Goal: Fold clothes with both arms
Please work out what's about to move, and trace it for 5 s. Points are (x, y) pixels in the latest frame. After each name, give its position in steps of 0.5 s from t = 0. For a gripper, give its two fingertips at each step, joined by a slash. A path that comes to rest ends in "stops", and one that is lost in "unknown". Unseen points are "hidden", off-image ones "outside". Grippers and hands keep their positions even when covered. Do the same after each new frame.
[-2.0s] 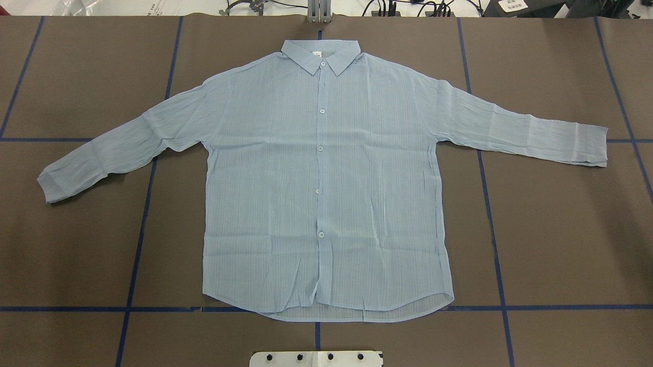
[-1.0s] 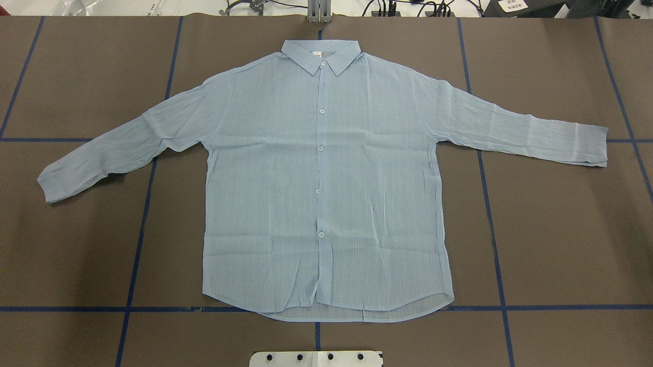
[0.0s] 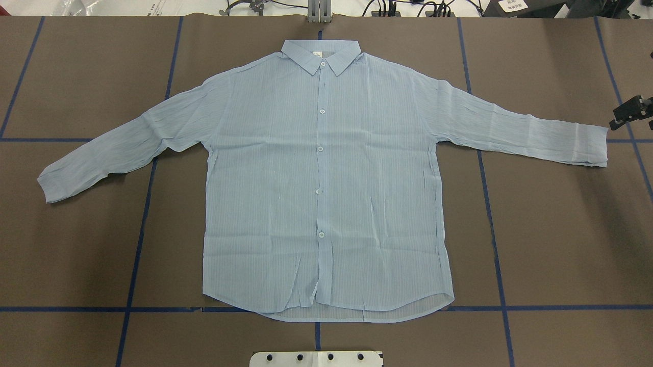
light blue button-up shirt: (323, 177) (323, 177) (323, 177) (323, 177) (323, 177) (323, 177) (323, 177) (318, 178) (310, 180) (306, 180) (303, 181)
robot's right gripper: (613, 127)/(649, 126) (593, 128)/(625, 124) (592, 138)/(617, 131) (596, 138)/(617, 131) (595, 134)/(612, 128) (604, 130)/(604, 130) (581, 117)/(581, 117) (501, 119)/(501, 119) (398, 112)/(398, 112) (294, 98)/(294, 98) (259, 100)/(259, 100)

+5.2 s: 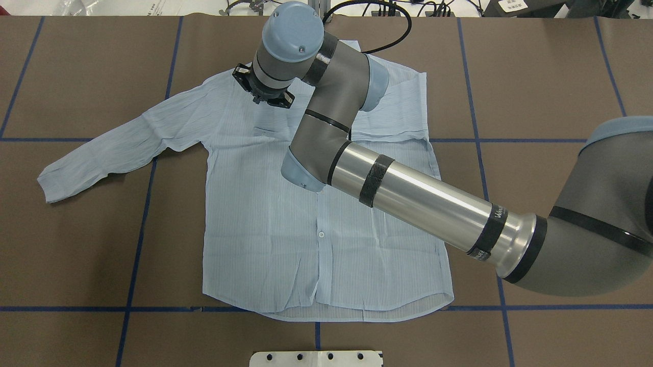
robot's left gripper: outside outside outside/(27, 141) (13, 157)/(44, 156) (22, 165)/(50, 163) (31, 173)/(58, 171) (36, 177)/(59, 176) (37, 180)/(57, 178) (51, 177)/(51, 177) (94, 145)/(94, 145) (212, 113)/(213, 113)
robot's right gripper: (258, 100)/(258, 100) (248, 96)/(261, 104) (247, 84)/(280, 105) (304, 81)/(336, 103) (345, 80)/(376, 101) (363, 84)/(394, 105) (367, 83)/(398, 104) (367, 83)/(398, 103) (366, 82)/(397, 103) (387, 83)/(418, 102) (457, 88)/(489, 101)

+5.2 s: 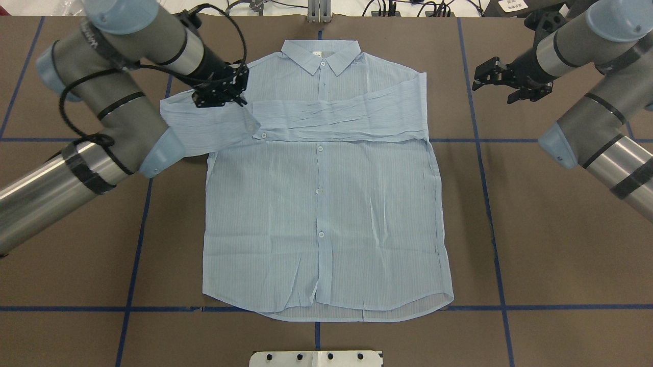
robot's left gripper: (242, 103)/(242, 103) (321, 85)/(321, 85) (346, 101)/(346, 100) (359, 103)/(359, 103) (364, 110)/(369, 105) (352, 120)/(370, 101) (296, 145)/(315, 130) (273, 133)/(293, 119) (273, 128)/(292, 114) stops
robot's right gripper: (472, 88)/(505, 100) (486, 91)/(519, 102) (489, 92)/(522, 104) (493, 94)/(525, 105) (493, 93)/(525, 104) (464, 109)/(496, 123) (406, 190)/(440, 208) (422, 257)/(457, 280) (433, 277)/(465, 301) (434, 285)/(463, 306) (445, 292)/(453, 297)

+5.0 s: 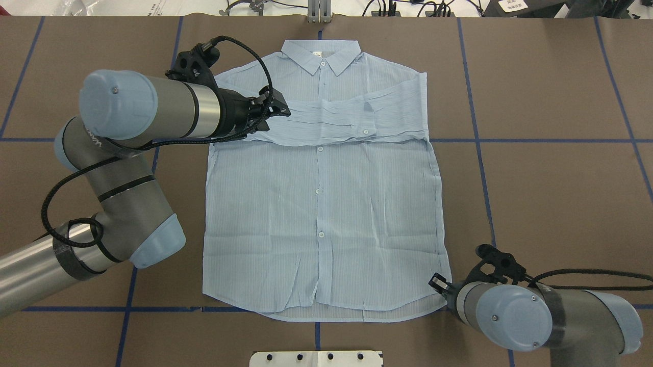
light blue button-up shirt: (323, 185) (323, 185) (323, 185) (323, 185) (323, 185) (323, 185) (323, 185) (323, 185) (323, 185) (323, 173) (323, 156)
robot's left gripper: (268, 125)/(288, 111) (261, 148)/(281, 135) (207, 244)/(230, 235) (197, 299)/(219, 290) (200, 303)/(220, 294) (202, 301)/(221, 293) (202, 296)/(218, 289) (206, 294)/(213, 291) (207, 291)/(207, 291) (214, 254)/(214, 254) (212, 151)/(212, 151)
robot's right gripper: (445, 292)/(453, 297) (448, 294)/(448, 294) (445, 294)/(445, 294) (445, 292)/(445, 292) (449, 291)/(449, 291) (452, 291)/(452, 291) (452, 291)/(452, 291) (452, 291)/(452, 291) (452, 291)/(452, 291) (449, 259)/(449, 259) (447, 182)/(447, 182)

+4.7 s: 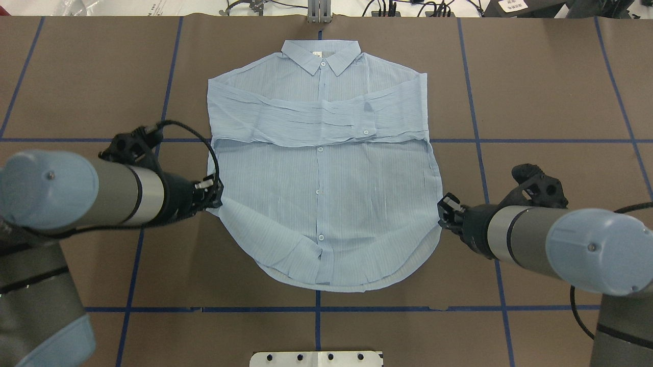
light blue button-up shirt: (323, 165) (323, 147) (322, 129) (321, 114) stops
robot's left gripper: (218, 203)/(218, 203) (201, 116)/(201, 116) (208, 84)/(209, 84) (217, 67)/(217, 67) (220, 64)/(220, 63) (218, 69)/(218, 68) (217, 73)/(217, 73) (210, 79)/(221, 73) (207, 77)/(221, 69) stops
robot's right gripper: (443, 223)/(443, 223) (456, 147)/(456, 147) (455, 97)/(455, 97) (437, 73)/(437, 73) (429, 71)/(429, 71) (421, 69)/(421, 69) (422, 71)/(422, 71) (418, 65)/(420, 67) (414, 69)/(429, 86) (425, 124)/(441, 143) (430, 152)/(447, 170)

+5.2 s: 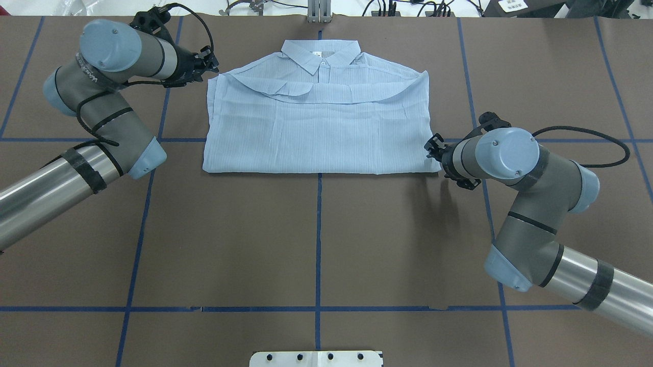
light blue button-up shirt: (319, 114) (319, 114) (320, 115) (342, 138) (379, 188) (395, 231) (398, 246) stops
robot's left gripper: (202, 78)/(217, 69) (201, 79)/(216, 70) (200, 80)/(214, 71) (201, 79)/(215, 71) (203, 85)/(217, 76) (215, 114)/(230, 103) (237, 174)/(256, 159) (252, 210)/(273, 196) (256, 217)/(277, 204) (260, 218)/(278, 206) (266, 208)/(266, 208)
robot's right gripper: (431, 155)/(447, 173) (431, 160)/(445, 175) (437, 168)/(437, 168) (457, 202)/(457, 202) (478, 299)/(478, 299) outside (457, 349)/outside (440, 221)/(471, 258) (442, 194)/(473, 229) (440, 190)/(470, 225) (434, 186)/(465, 222)

